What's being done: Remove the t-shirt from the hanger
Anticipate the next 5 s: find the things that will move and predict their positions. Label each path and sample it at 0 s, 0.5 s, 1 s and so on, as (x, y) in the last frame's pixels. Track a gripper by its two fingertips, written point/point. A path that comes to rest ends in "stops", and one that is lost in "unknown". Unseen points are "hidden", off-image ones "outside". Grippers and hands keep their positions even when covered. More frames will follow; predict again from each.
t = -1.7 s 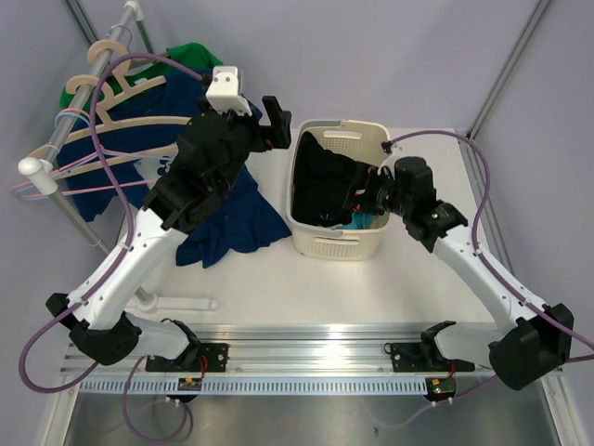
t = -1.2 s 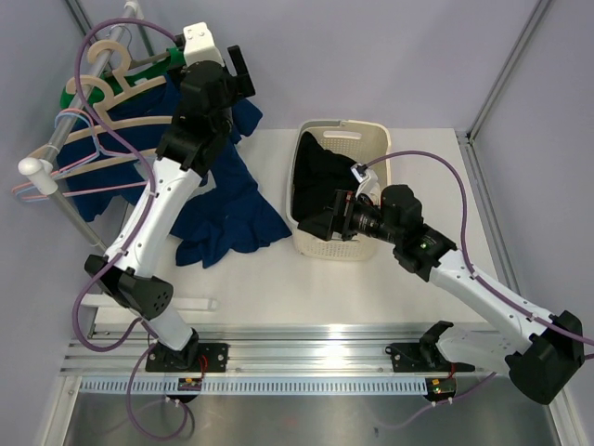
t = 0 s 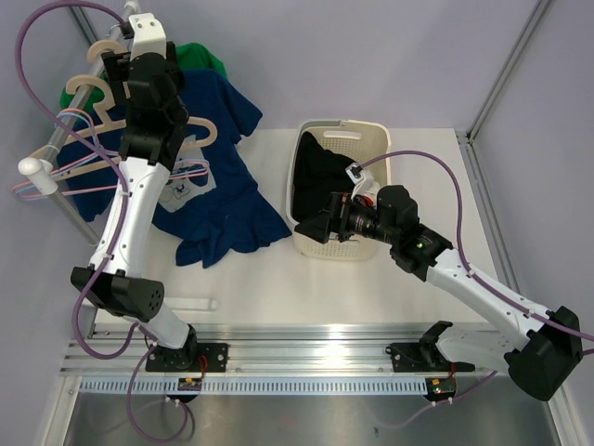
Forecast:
navy blue t-shirt: (182, 172) (182, 171) (182, 170) (182, 170) (182, 170) (186, 168) (202, 152) (214, 146) (223, 150) (232, 165) (243, 197)
beige plastic hanger: (133, 96) (132, 95) (132, 93) (132, 92) (132, 92) (136, 90) (138, 76) (145, 72) (157, 78) (171, 91) (187, 116)
robot's left gripper: (115, 76)/(152, 69) (105, 76)/(136, 68) (113, 70)/(142, 64) (109, 57)/(142, 51) (113, 54)/(141, 51) (119, 50)/(126, 49) (119, 32)/(127, 30) (140, 32)/(148, 30) (147, 22)/(155, 21) (148, 35)/(156, 34) (159, 71)/(166, 71)
robot's right gripper: (297, 228)/(314, 223) (296, 228)/(314, 223) (296, 228)/(313, 223) (294, 230)/(312, 225) (293, 231)/(311, 226) (293, 231)/(311, 226) (293, 231)/(311, 226) (293, 231)/(311, 226) (294, 231)/(312, 225) (308, 196)/(328, 174) (277, 142)/(298, 107)

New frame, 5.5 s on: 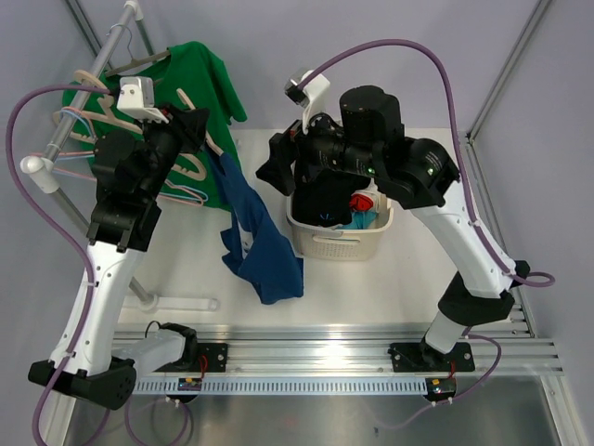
navy blue t-shirt: (254, 229) (242, 235) (231, 244) (224, 260) (220, 274) (232, 279) (243, 284) (249, 285) (251, 283) (253, 282) (241, 278)
beige plastic hanger: (202, 139) (219, 161) (230, 184) (217, 213) (209, 239) (226, 249) (244, 259) (255, 260) (258, 252) (257, 246) (242, 242)
robot's left gripper: (200, 108)/(206, 108) (218, 121)/(221, 121) (237, 134)/(239, 134) (209, 151)/(211, 152) (201, 186)/(202, 188) (244, 200)/(245, 201) (243, 215)/(243, 218) (259, 217)/(261, 245) (271, 223)/(271, 223) (279, 224)/(279, 225) (268, 210)/(269, 211)
robot's right gripper: (258, 173)/(286, 144) (247, 173)/(279, 145) (248, 217)/(277, 190) (291, 223)/(318, 189) (326, 243)/(341, 190) (274, 268)/(279, 226) (282, 264)/(282, 262) (292, 267)/(292, 265) (296, 261)/(296, 259) (293, 259)/(293, 258) (316, 263)/(331, 225)

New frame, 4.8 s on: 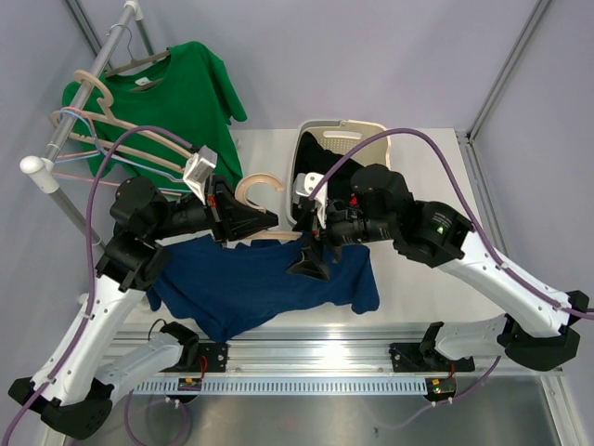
navy blue t-shirt: (254, 282) (235, 278) (225, 281) (223, 284) (233, 283) (252, 293) (310, 283) (359, 292) stops
beige plastic hanger: (256, 243) (233, 243) (216, 250) (209, 251) (235, 225) (260, 190) (249, 199) (259, 224) (256, 237) (263, 245) (266, 248)
robot's left gripper: (278, 218)/(278, 219) (251, 211)/(252, 212) (229, 210)/(230, 211) (205, 217)/(205, 217) (216, 190)/(216, 191) (217, 163)/(217, 164) (231, 166)/(231, 167) (273, 191)/(274, 192) (276, 209)/(277, 210) (282, 221)/(282, 221) (285, 225)/(286, 226)
robot's right gripper: (288, 268)/(293, 231) (337, 251)/(357, 225) (354, 216)/(354, 216) (327, 222)/(327, 222) (306, 232)/(306, 232) (308, 234)/(308, 234) (393, 214)/(393, 214) (415, 222)/(426, 228) (374, 207)/(404, 197) (313, 250)/(321, 216) (302, 258)/(301, 236)

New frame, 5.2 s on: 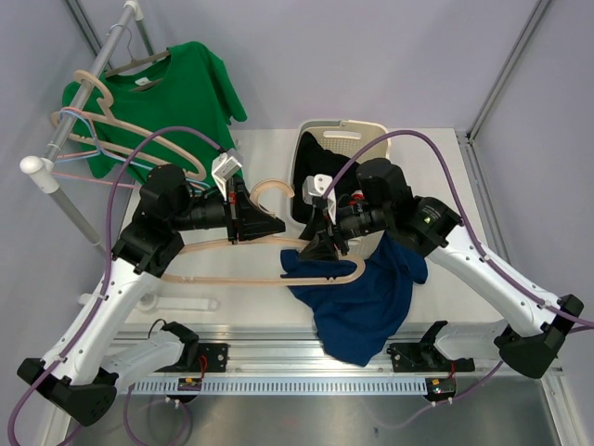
beige plastic hanger: (266, 249) (267, 251) (295, 246) (307, 253) (308, 261) (303, 214) (296, 144) (295, 121) (306, 145) (311, 183) (320, 207)
robot's left gripper: (285, 225)/(286, 226) (281, 222)/(282, 237) (258, 237)/(259, 268) (245, 243)/(252, 272) (245, 255)/(249, 270) (230, 199)/(240, 209) (235, 146)/(250, 149) (230, 130)/(249, 130) (248, 161)/(263, 167) (246, 190)/(258, 200) (249, 206)/(259, 217)
robot's right gripper: (298, 258)/(297, 243) (300, 253)/(300, 253) (327, 244)/(327, 244) (336, 253)/(336, 253) (342, 256)/(342, 256) (349, 223)/(370, 192) (374, 221)/(397, 192) (368, 218)/(392, 193) (351, 203)/(378, 169) (336, 208)/(353, 166) (340, 202)/(351, 159)

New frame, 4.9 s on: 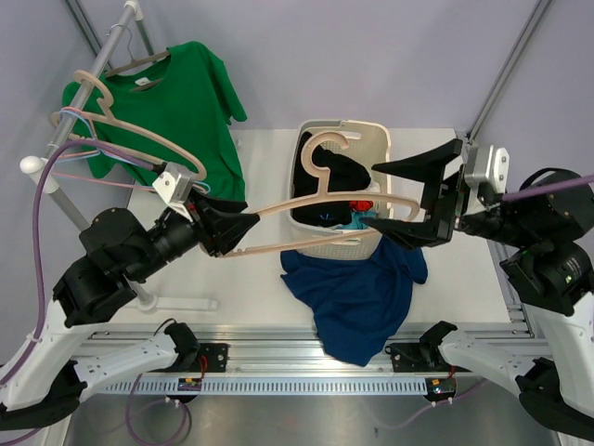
beige plastic hanger: (318, 207) (324, 207) (331, 220) (339, 232) (343, 235) (323, 220) (288, 181) (224, 119) (172, 108) (152, 105) (140, 101)
robot's left gripper: (248, 204)/(259, 215) (254, 209)/(264, 220) (264, 229)/(271, 245) (260, 237)/(266, 264) (261, 246)/(266, 267) (265, 260)/(265, 261) (237, 206)/(238, 207) (225, 162)/(226, 162) (192, 149)/(193, 149) (177, 150)/(178, 149) (177, 133)/(178, 132)
robot's right gripper: (358, 213)/(370, 164) (307, 190)/(313, 173) (317, 196)/(317, 196) (322, 210)/(322, 210) (330, 217)/(330, 217) (329, 216)/(329, 216) (328, 209)/(339, 177) (360, 220)/(375, 186) (353, 217)/(369, 185) (349, 216)/(365, 185) (351, 221)/(367, 189)

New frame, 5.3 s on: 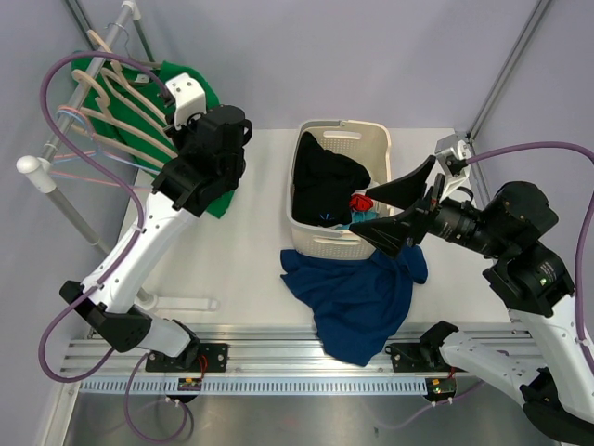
beige plastic hanger: (134, 99) (132, 104) (132, 108) (135, 110) (134, 111) (113, 91) (121, 102) (127, 107) (129, 108) stops
robot's left gripper: (170, 132)/(171, 132) (173, 137)/(174, 137) (168, 145)/(169, 145) (168, 148)/(169, 147) (171, 144)/(172, 144) (150, 128)/(151, 128) (158, 138)/(159, 137) (158, 146)/(168, 139) (166, 141)/(207, 130) (270, 202)/(299, 219) (258, 223)/(286, 238)
robot's right gripper: (350, 222)/(365, 191) (350, 224)/(365, 192) (353, 229)/(366, 195) (354, 231)/(367, 197) (355, 232)/(368, 197) (354, 232)/(366, 197) (355, 234)/(366, 198) (354, 235)/(366, 199) (352, 231)/(365, 198) (345, 225)/(373, 224) (375, 243)/(399, 261)

